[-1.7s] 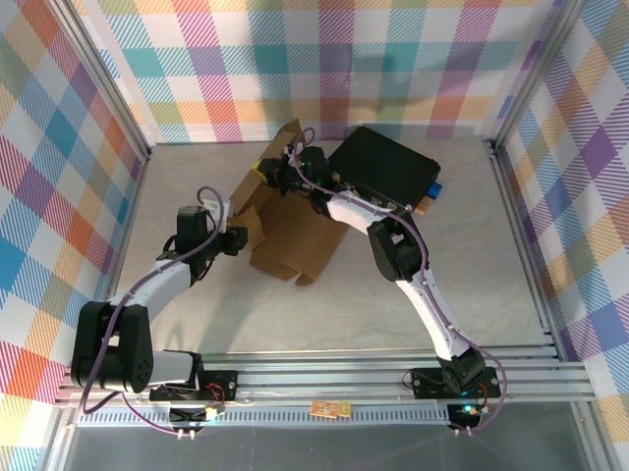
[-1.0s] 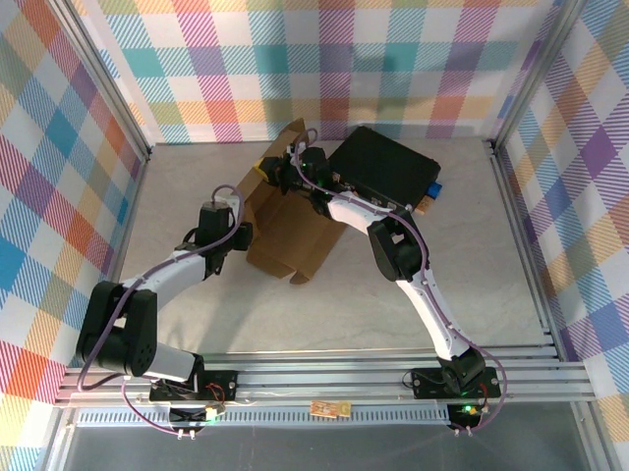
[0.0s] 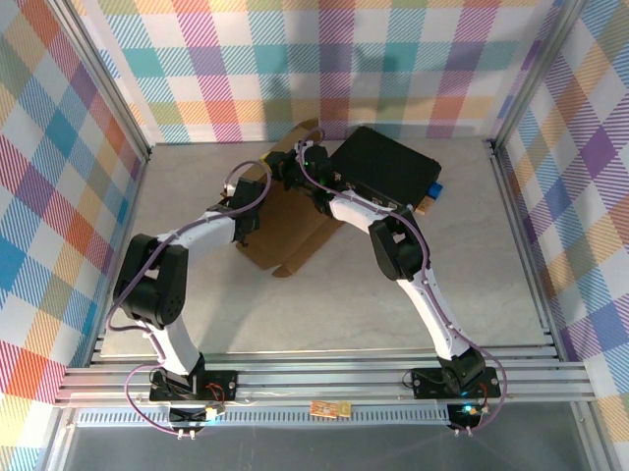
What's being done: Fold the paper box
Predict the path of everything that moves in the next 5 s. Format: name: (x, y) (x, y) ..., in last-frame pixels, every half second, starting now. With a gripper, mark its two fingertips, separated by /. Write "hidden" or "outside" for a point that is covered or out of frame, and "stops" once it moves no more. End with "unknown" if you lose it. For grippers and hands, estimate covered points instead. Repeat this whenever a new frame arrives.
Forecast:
brown cardboard box: (290, 205) (290, 205) (290, 204) (285, 224) (299, 241) (302, 235) (306, 228) (311, 217) (316, 206) stops
robot's left gripper: (230, 215)/(239, 215) (229, 212)/(230, 212) (225, 212)/(226, 212) (217, 211)/(218, 211) (229, 217)/(230, 217) (231, 203)/(232, 203) (236, 200)/(237, 200) (243, 198)/(244, 198) (241, 189)/(242, 189) stops
robot's right gripper: (260, 161)/(260, 161) (262, 158)/(262, 158) (263, 160)/(269, 177) (304, 113)/(315, 135) (335, 134)/(353, 148) (338, 146)/(355, 158) (336, 151)/(347, 159) (343, 137)/(351, 146) (385, 152)/(399, 165) (368, 170)/(382, 179) (359, 171)/(362, 171)

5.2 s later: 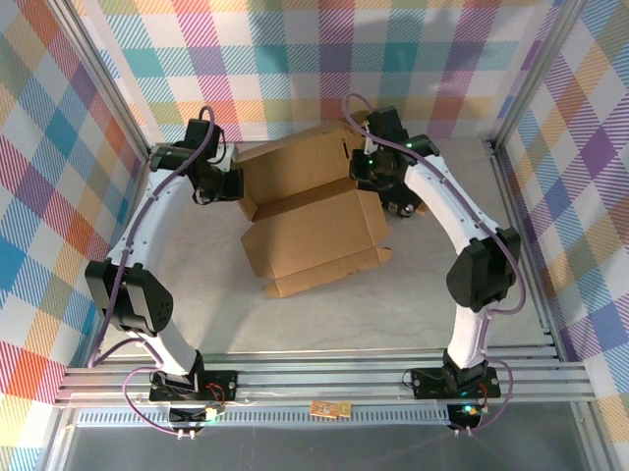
brown cardboard box: (312, 204) (317, 201) (329, 192) (338, 184) (339, 189) (338, 193) (335, 190) (332, 188) (335, 187) (339, 186) (341, 186)
robot's left gripper: (239, 194)/(240, 194) (240, 194)/(241, 193) (250, 193)/(250, 192) (256, 198)/(256, 197) (255, 204)/(256, 204) (255, 204)/(256, 204) (252, 204)/(253, 203) (257, 198)/(258, 197) (255, 201)/(256, 200) (258, 203)/(258, 202) (260, 198)/(261, 198)
robot's right gripper: (353, 173)/(356, 173) (332, 174)/(350, 169) (403, 112)/(428, 111) (385, 126)/(404, 121) (388, 125)/(412, 114) (374, 122)/(387, 115) (365, 121)/(366, 120) (340, 121)/(340, 120) (328, 129)/(329, 127) (348, 113)/(379, 84) (421, 75)/(433, 74)

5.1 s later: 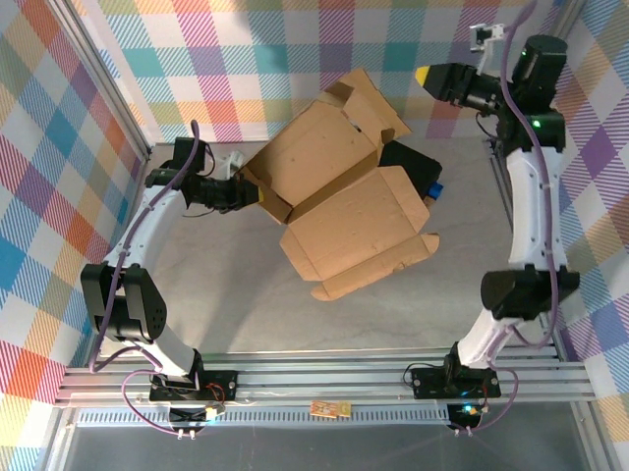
brown cardboard box: (341, 187) (342, 189) (341, 193) (340, 197) (340, 199) (340, 197) (334, 201) (325, 211) (317, 226) (314, 235) (314, 238)
robot's left gripper: (261, 199)/(262, 198) (263, 201)/(264, 201) (264, 201)/(264, 201) (264, 202)/(264, 202) (263, 203)/(263, 203) (261, 204)/(262, 203) (259, 204)/(260, 204) (252, 210)/(253, 209) (252, 223)/(252, 223) (252, 227)/(257, 224) (257, 227)/(262, 224)
robot's right gripper: (416, 74)/(423, 75) (379, 96)/(381, 97) (359, 117)/(365, 116) (341, 133)/(352, 126) (333, 138)/(352, 121) (338, 130)/(350, 120) (345, 115)/(346, 114) (341, 132)/(342, 131) (333, 154)/(334, 153) (332, 167)/(333, 166) (334, 170)/(336, 169)

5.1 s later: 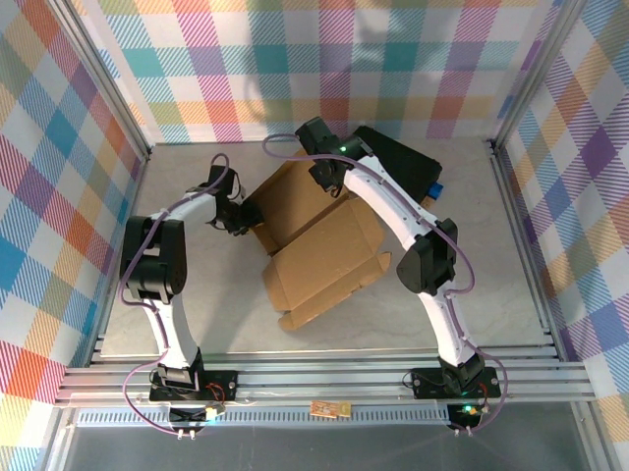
brown cardboard box: (314, 238) (317, 240) (317, 240) (316, 240) (308, 245) (300, 251) (294, 252) (289, 247) (294, 223) (301, 193) (296, 177)
robot's left gripper: (258, 227)/(263, 224) (263, 229)/(264, 229) (260, 228)/(261, 228) (255, 222)/(256, 222) (252, 225)/(253, 224) (239, 234)/(240, 234) (219, 256)/(220, 256) (220, 256)/(220, 256) (209, 252)/(232, 229) (207, 215)/(228, 189) (247, 152)/(251, 121)
robot's right gripper: (335, 171)/(336, 170) (337, 173)/(338, 173) (340, 174)/(341, 173) (349, 179)/(350, 178) (338, 184)/(354, 176) (358, 220)/(382, 227) (340, 264)/(364, 283) (317, 273)/(331, 288) (326, 245)/(327, 245) (354, 201)/(354, 201) (346, 173)/(346, 173)

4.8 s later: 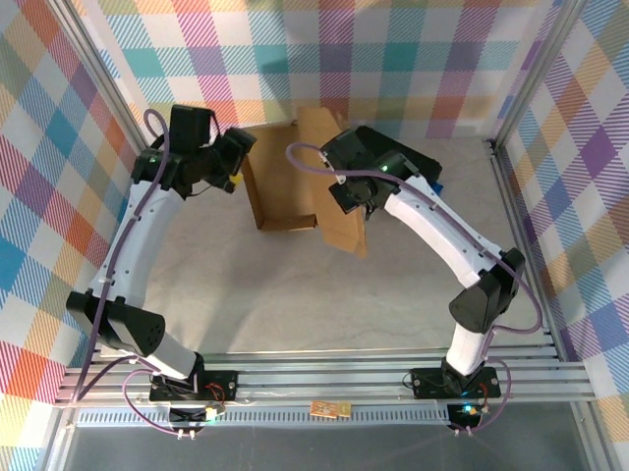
brown cardboard box: (301, 179) (290, 175) (279, 172) (276, 173) (279, 177) (284, 181) (293, 184) (297, 189) (299, 192) (300, 200) (301, 218)
robot's left gripper: (240, 174)/(252, 147) (242, 139)/(236, 105) (244, 126)/(239, 112) (242, 137)/(242, 137) (226, 173)/(226, 173) (236, 163)/(236, 163) (242, 172)/(242, 171) (244, 177)/(244, 177) (245, 177)/(245, 177) (247, 179)/(247, 179) (250, 198)/(250, 198)
robot's right gripper: (352, 188)/(352, 188) (340, 141)/(340, 141) (322, 132)/(323, 131) (320, 142)/(320, 141) (317, 148)/(344, 125) (389, 118)/(417, 124) (376, 137)/(393, 148) (349, 148)/(365, 158) (344, 157)/(358, 166) (352, 162)/(368, 170) (368, 170)/(387, 178)

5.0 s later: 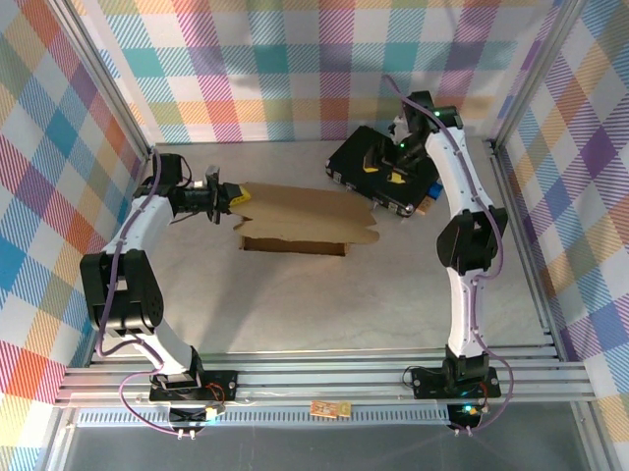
brown cardboard box: (301, 218) (299, 196) (297, 173) (287, 176) (283, 181) (281, 183) (275, 184) (271, 185) (275, 195) (275, 207) (268, 216)
robot's left gripper: (250, 198)/(250, 198) (252, 185)/(252, 185) (253, 144)/(253, 144) (255, 150)/(255, 150) (250, 156)/(250, 156) (250, 156)/(250, 156) (250, 154)/(250, 154) (246, 152)/(246, 152) (236, 171)/(236, 171) (231, 182)/(231, 182) (219, 189)/(219, 189)
robot's right gripper: (367, 171)/(387, 178) (357, 187)/(382, 194) (362, 163)/(387, 173) (363, 159)/(384, 172) (350, 188)/(367, 204) (334, 186)/(349, 202) (323, 191)/(338, 208) (332, 197)/(345, 215) (374, 191)/(384, 197) (356, 196)/(371, 186) (338, 188)/(349, 172)

